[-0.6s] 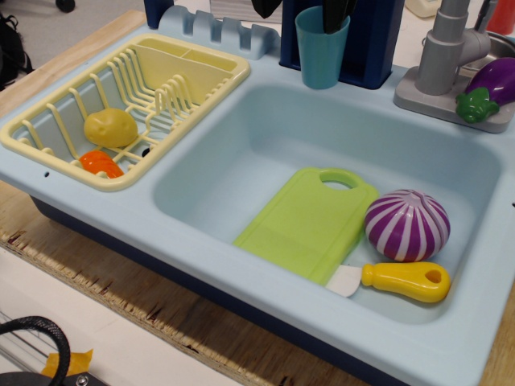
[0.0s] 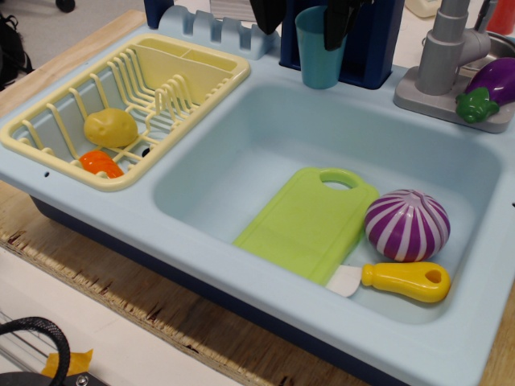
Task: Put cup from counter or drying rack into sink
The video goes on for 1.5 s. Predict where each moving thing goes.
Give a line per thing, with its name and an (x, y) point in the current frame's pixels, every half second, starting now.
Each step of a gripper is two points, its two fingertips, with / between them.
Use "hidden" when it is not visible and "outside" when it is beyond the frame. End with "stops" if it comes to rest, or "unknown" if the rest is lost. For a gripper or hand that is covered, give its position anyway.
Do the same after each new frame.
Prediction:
teal plastic cup: (321, 46) (319, 50) (305, 61) (285, 107)
black robot gripper: (268, 33)/(332, 49) (287, 67)/(342, 80) (271, 87)/(327, 100) (247, 97)/(316, 109)

